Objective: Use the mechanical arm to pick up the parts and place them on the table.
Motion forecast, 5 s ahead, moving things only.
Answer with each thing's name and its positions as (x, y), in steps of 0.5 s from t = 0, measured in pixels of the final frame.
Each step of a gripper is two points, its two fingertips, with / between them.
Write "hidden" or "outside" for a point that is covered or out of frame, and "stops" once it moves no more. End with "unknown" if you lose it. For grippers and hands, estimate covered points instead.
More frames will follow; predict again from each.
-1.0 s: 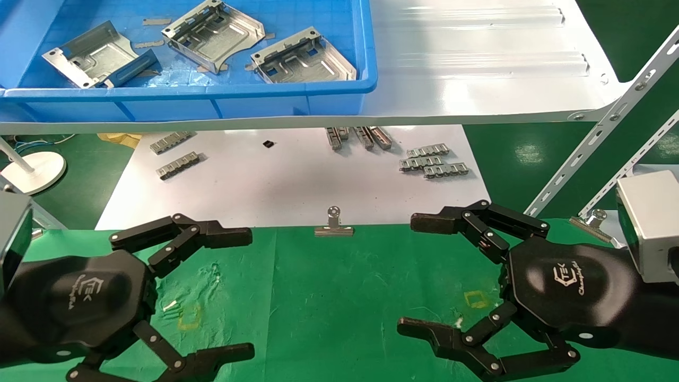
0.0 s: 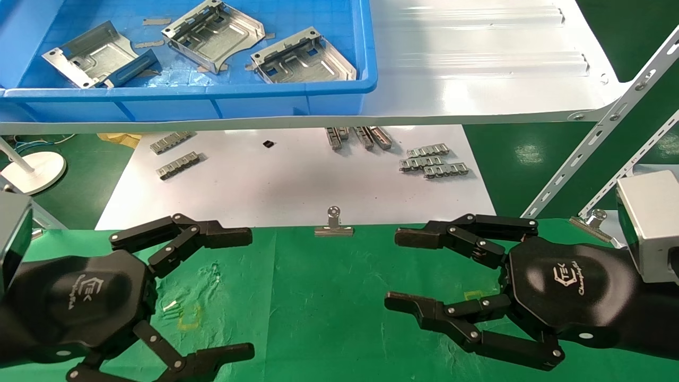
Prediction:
silver metal bracket: (213, 35) (213, 35) (213, 35) (213, 35) (213, 35) (214, 35) (219, 39) (238, 40) (267, 34) (240, 189) (172, 322)
robot's left gripper: (255, 330)/(251, 238) (255, 330)/(251, 238) (249, 271)/(243, 176) (256, 23)/outside (229, 9)/outside (214, 23)/outside (208, 30)/(189, 17) (212, 6)/(205, 1) outside (232, 148)/(231, 139) (186, 273)/(187, 266)
robot's right gripper: (432, 297)/(434, 240) (425, 276)/(427, 255) (425, 268)/(425, 263) (425, 267)/(425, 263) (425, 267)/(425, 263) (425, 267)/(425, 263) (425, 267)/(425, 263) (425, 267)/(425, 263) (425, 268)/(425, 263) (425, 275)/(426, 256) (430, 293)/(433, 242)

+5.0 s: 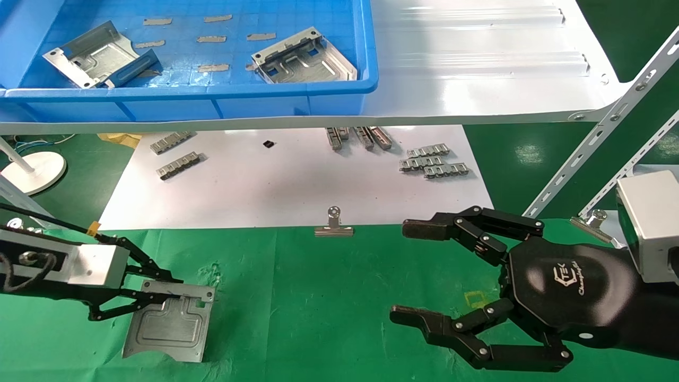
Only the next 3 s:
silver metal bracket: (172, 322) (186, 317) stops
robot's left gripper: (186, 273)/(187, 266) (192, 283)/(193, 275) (193, 265)/(194, 251) (196, 263)/(195, 230) (217, 267)/(213, 218) (238, 267)/(230, 211) (250, 278)/(241, 213)
robot's right gripper: (430, 293)/(433, 242) (439, 308)/(441, 233) stops

